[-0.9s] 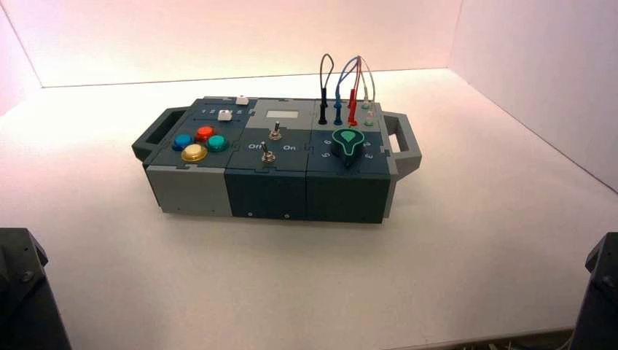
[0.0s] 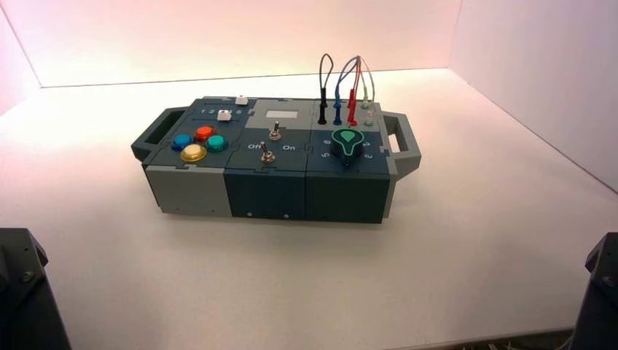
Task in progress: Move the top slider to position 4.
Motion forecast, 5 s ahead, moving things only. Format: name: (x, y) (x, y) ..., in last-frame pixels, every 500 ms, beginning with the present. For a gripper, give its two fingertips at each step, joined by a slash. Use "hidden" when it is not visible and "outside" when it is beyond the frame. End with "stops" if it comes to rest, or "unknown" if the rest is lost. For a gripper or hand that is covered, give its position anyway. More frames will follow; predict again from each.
robot's right gripper: outside outside (297, 34)/(298, 34) (257, 86)/(257, 86) (247, 90)/(247, 90) (239, 100)/(240, 100) (240, 100)/(240, 100) (238, 101)/(238, 101) (256, 100)/(256, 100) (254, 98)/(254, 98) (242, 99)/(243, 98)

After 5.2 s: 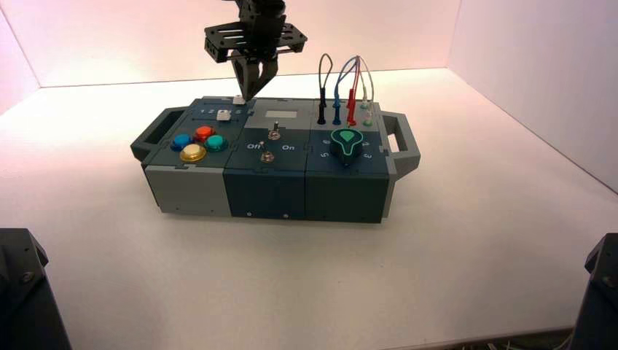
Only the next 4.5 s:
robot's right gripper: (242, 98)/(242, 98) (240, 97)/(240, 97) (236, 97)/(236, 97) (236, 98)/(236, 98) (236, 103)/(237, 103) (237, 105)/(237, 105) (236, 103)/(236, 103) (236, 103)/(236, 103) (239, 89)/(239, 89) outside

